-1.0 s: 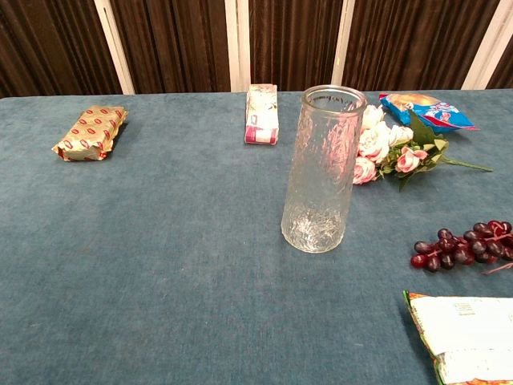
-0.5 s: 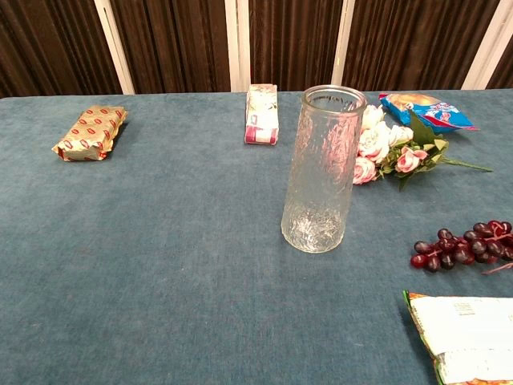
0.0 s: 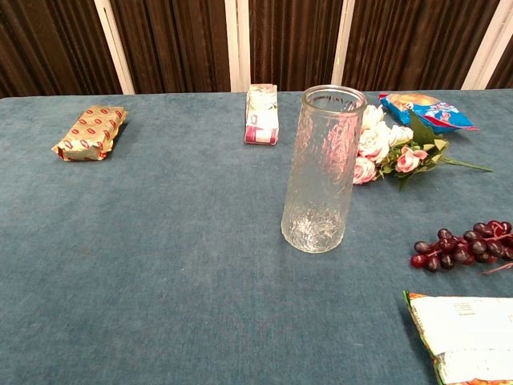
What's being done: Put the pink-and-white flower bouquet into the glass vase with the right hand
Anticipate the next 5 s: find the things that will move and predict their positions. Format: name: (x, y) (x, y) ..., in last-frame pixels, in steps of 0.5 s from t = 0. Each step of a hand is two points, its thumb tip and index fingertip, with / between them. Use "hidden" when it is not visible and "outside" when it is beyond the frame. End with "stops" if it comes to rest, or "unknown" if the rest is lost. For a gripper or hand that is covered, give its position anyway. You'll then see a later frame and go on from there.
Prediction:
pink-and-white flower bouquet: (394, 149) (394, 149) (394, 149) (394, 149) (394, 149) (394, 149) (395, 149) (404, 127) (422, 66) hidden hidden
right robot hand: outside outside outside (459, 164)/(433, 100) (427, 168)/(406, 111) (396, 170)/(381, 115) (381, 169)/(373, 124) (389, 133)/(381, 98) (398, 63)/(394, 35) outside outside

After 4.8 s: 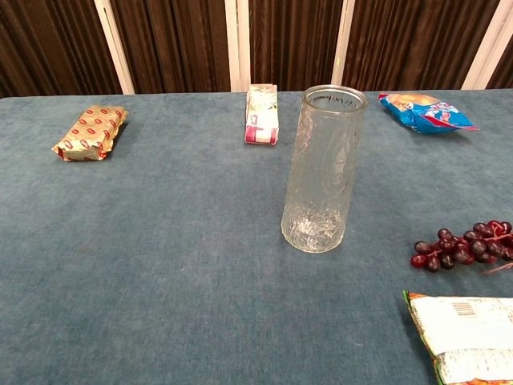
pink-and-white flower bouquet: hidden (354, 4) (342, 32) (339, 37) (342, 38) (337, 48) (330, 57) (339, 60) (363, 58) (345, 60) (344, 62)
right robot hand: outside outside outside outside outside outside (299, 1)/(309, 0) outside (386, 7)/(377, 0) (398, 54)/(389, 16) (482, 38)/(471, 12)

